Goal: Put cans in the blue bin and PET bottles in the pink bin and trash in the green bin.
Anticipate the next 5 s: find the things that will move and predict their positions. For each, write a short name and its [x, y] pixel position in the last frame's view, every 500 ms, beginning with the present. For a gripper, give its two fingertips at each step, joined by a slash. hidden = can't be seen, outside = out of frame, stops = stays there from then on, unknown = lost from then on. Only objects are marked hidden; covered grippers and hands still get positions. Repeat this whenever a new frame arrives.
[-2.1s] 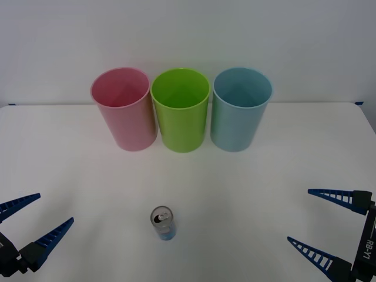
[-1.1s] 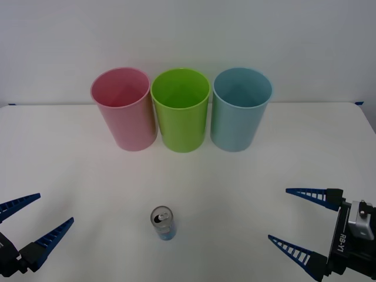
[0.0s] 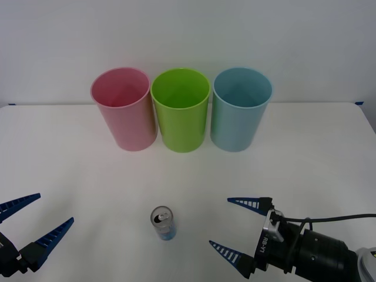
blue and silver drink can: [163, 223] [163, 223] [163, 223] [163, 223] [163, 223] [163, 223] [163, 223] [168, 221] [181, 206] [210, 172] [234, 119]
robot's right gripper: [213, 241]/[229, 201] [198, 247]/[214, 209] [176, 246]/[195, 208] [162, 244]/[182, 206] [151, 245]/[172, 207] [146, 242]/[168, 206] [155, 227]/[162, 215] [158, 221]/[160, 219] [173, 205]/[174, 202] [198, 167]/[200, 164] [223, 115]/[226, 112]

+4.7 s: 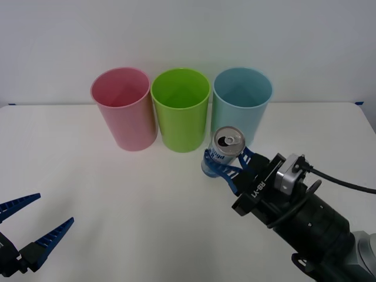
blue and silver drink can: [223, 152] [244, 91] [261, 42] [255, 43] [249, 44] [249, 56] [246, 67] [237, 112] hidden hidden hidden
robot's right gripper: [212, 144]/[214, 141] [233, 80]/[236, 78] [252, 31]/[256, 30] [249, 28]/[252, 26] [241, 33]/[244, 32] [241, 48]/[244, 47] [240, 53]/[242, 52] [228, 60]/[255, 46] [223, 61]/[258, 43] [219, 59]/[253, 37] [251, 137]/[278, 104]

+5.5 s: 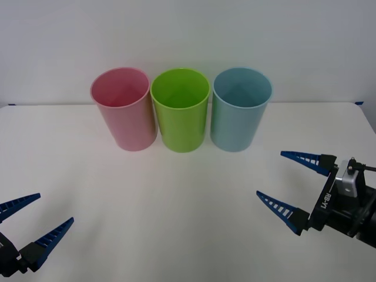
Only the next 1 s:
robot's right gripper: [260, 192]/[282, 156] [287, 218]/[302, 176] [296, 223]/[310, 180]

